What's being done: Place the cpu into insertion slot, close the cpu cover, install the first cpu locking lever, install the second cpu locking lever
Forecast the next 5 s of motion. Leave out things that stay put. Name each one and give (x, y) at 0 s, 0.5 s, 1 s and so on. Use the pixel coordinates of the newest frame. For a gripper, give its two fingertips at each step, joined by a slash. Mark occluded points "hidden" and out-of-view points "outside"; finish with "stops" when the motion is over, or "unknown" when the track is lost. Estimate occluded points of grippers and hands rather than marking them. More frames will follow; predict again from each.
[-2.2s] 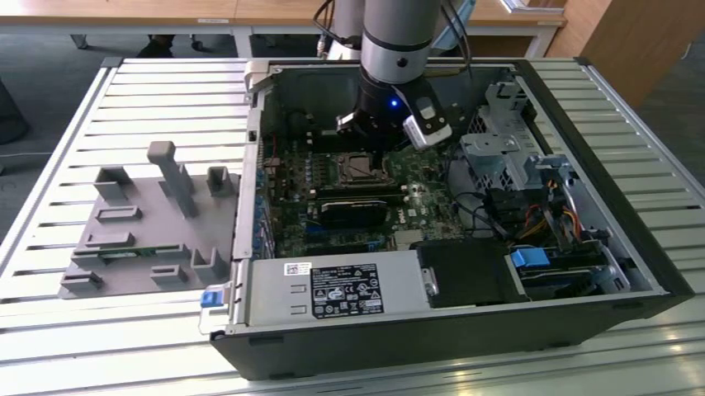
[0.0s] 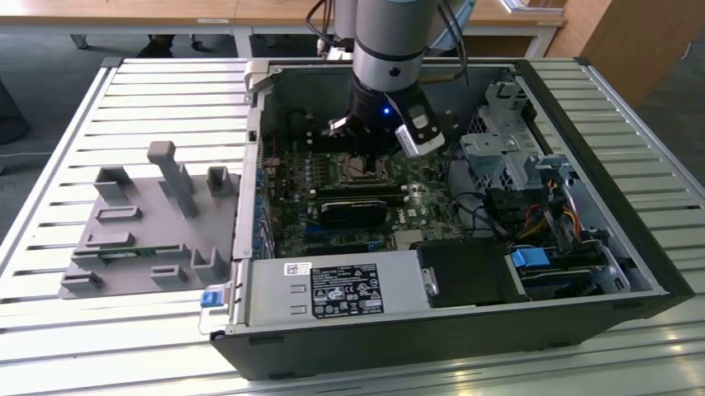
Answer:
gripper: (376, 187)/(374, 187) (373, 189)/(372, 190) (367, 192)/(365, 192) (364, 195)/(363, 196) (363, 199)/(362, 199) (361, 200)/(360, 200) (359, 200)/(358, 200) (357, 201)/(355, 201) (356, 202)/(355, 202) stops

